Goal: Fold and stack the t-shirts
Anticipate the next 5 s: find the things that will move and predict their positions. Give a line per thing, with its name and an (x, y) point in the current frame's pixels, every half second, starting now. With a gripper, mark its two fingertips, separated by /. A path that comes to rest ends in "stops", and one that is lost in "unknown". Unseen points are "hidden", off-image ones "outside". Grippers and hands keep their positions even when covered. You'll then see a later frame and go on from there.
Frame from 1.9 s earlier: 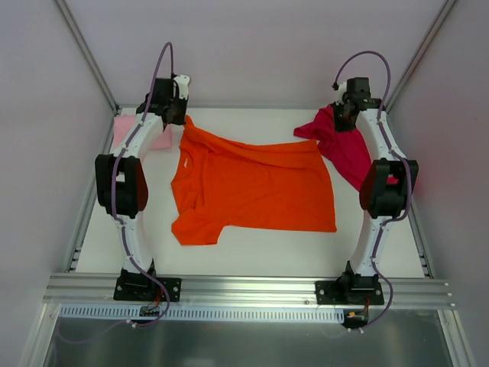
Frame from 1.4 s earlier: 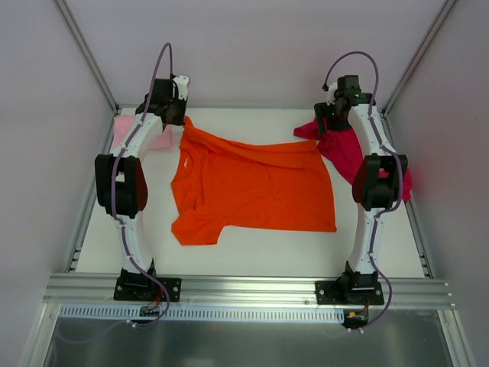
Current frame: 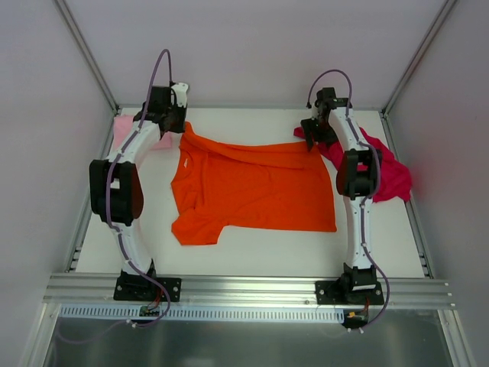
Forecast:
left gripper: (181, 133)/(184, 131) (181, 134)/(184, 133) (181, 136)/(184, 134) (181, 138)/(184, 136) (179, 141)/(182, 140) (177, 148)/(180, 146) (175, 153)/(178, 151) (176, 153)/(179, 151) (176, 151)/(180, 149) (176, 154)/(180, 153) (181, 166)/(184, 165)
right gripper: (309, 151)/(327, 146) (308, 151)/(323, 147) (308, 151)/(319, 148) (314, 148)/(317, 147) (329, 135)/(332, 136) (331, 137)/(334, 138) (331, 139)/(334, 139) (330, 136)/(333, 137) (329, 137)/(332, 138) (328, 146)/(331, 147) (321, 160)/(324, 160)

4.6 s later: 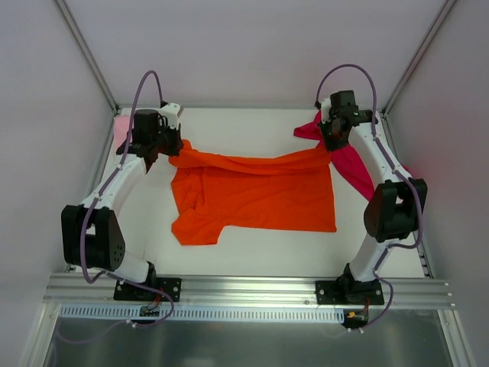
left gripper: (176, 156)/(180, 154) (183, 170)/(186, 168) (182, 166)/(185, 164) (178, 159)/(187, 159) (174, 164)/(187, 166) (172, 184)/(183, 184) (171, 213)/(179, 212) (173, 215)/(182, 216) (179, 218)/(186, 221) stops
right gripper: (328, 150)/(331, 151) (319, 163)/(322, 164) (323, 161)/(326, 162) (324, 161)/(333, 158) (324, 168)/(338, 162) (330, 186)/(347, 179) (340, 211)/(360, 202) (333, 217)/(352, 210) (324, 216)/(341, 211) stops

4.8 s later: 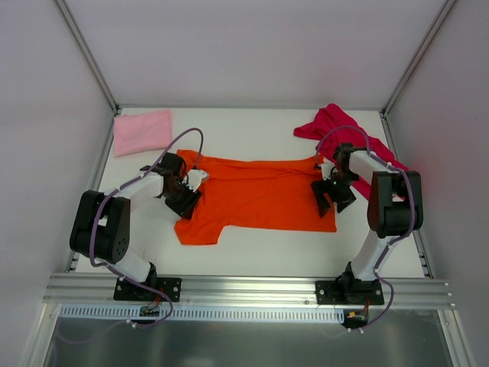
orange t-shirt: (249, 196) (249, 196) (250, 194) (251, 192) (251, 189) (251, 185) stops
left gripper: (182, 216)/(189, 219) (182, 216)/(189, 219) (182, 211)/(188, 212) (181, 205)/(187, 205) (181, 199)/(186, 198) (181, 195)/(186, 195) (179, 203)/(187, 206) (180, 212)/(190, 214) (182, 215)/(193, 217) (182, 212)/(193, 215) (182, 209)/(193, 214)
right gripper: (322, 216)/(339, 212) (328, 216)/(339, 213) (332, 208)/(340, 205) (335, 199)/(341, 198) (339, 190)/(343, 190) (339, 185)/(344, 184) (335, 198)/(348, 191) (331, 206)/(347, 198) (328, 208)/(345, 200) stops

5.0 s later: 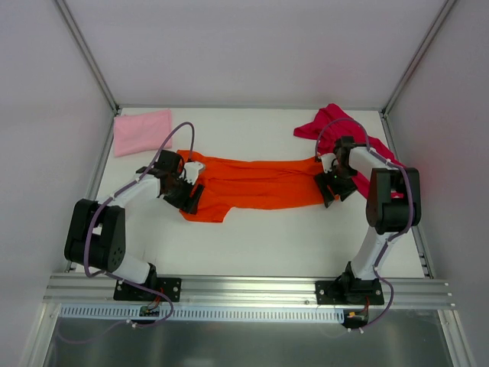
orange t-shirt: (249, 185) (249, 186) (248, 184) (248, 175) (247, 171) (247, 169) stops
left gripper: (182, 209)/(193, 214) (182, 209)/(188, 210) (181, 206)/(187, 206) (181, 188)/(185, 188) (180, 176)/(186, 177) (180, 168)/(189, 170) (179, 159)/(191, 163) (179, 168)/(191, 172) (180, 178)/(192, 181) stops
right gripper: (327, 207)/(342, 200) (333, 202)/(339, 200) (336, 191)/(340, 190) (340, 173)/(344, 172) (339, 165)/(346, 163) (335, 162)/(346, 158) (331, 160)/(346, 152) (331, 161)/(346, 154) (331, 164)/(345, 157) (330, 167)/(345, 159) (330, 169)/(345, 161)

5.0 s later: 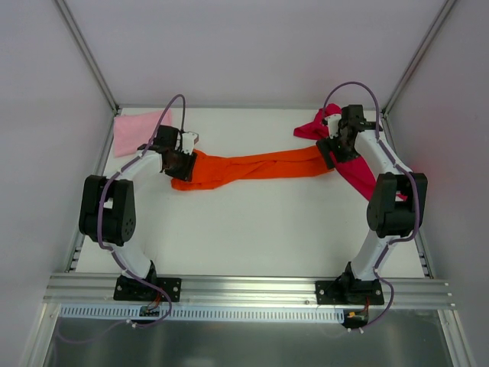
left gripper: (182, 180)/(190, 182) (182, 180)/(189, 181) (182, 174)/(187, 174) (180, 158)/(187, 159) (179, 151)/(193, 155) (177, 162)/(187, 163) (178, 168)/(193, 172) (179, 164)/(196, 170) (175, 163)/(196, 170) (175, 159)/(196, 167) (183, 149)/(199, 156)
right gripper: (330, 169)/(345, 161) (330, 170)/(344, 163) (330, 172)/(343, 165) (330, 173)/(342, 165) (330, 174)/(341, 167) (333, 169)/(337, 167) (320, 159)/(332, 153) (314, 156)/(332, 144) (317, 165)/(332, 150) (318, 171)/(331, 156) (320, 190)/(331, 176)

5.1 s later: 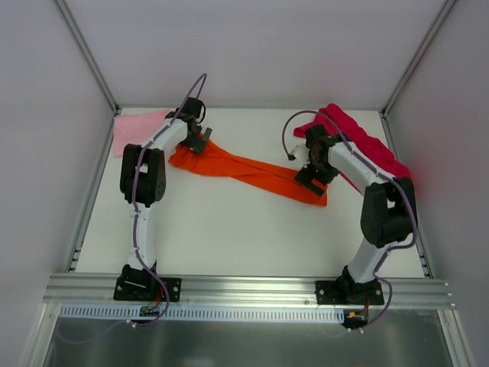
right gripper: (321, 195)/(331, 181) (317, 195)/(326, 181) (312, 196)/(321, 182) (309, 199)/(317, 184) (305, 201)/(314, 186) (304, 195)/(313, 182) (319, 172)/(325, 167) (320, 171)/(325, 169) (316, 182)/(319, 180) (310, 192)/(314, 190) (307, 196)/(310, 194)

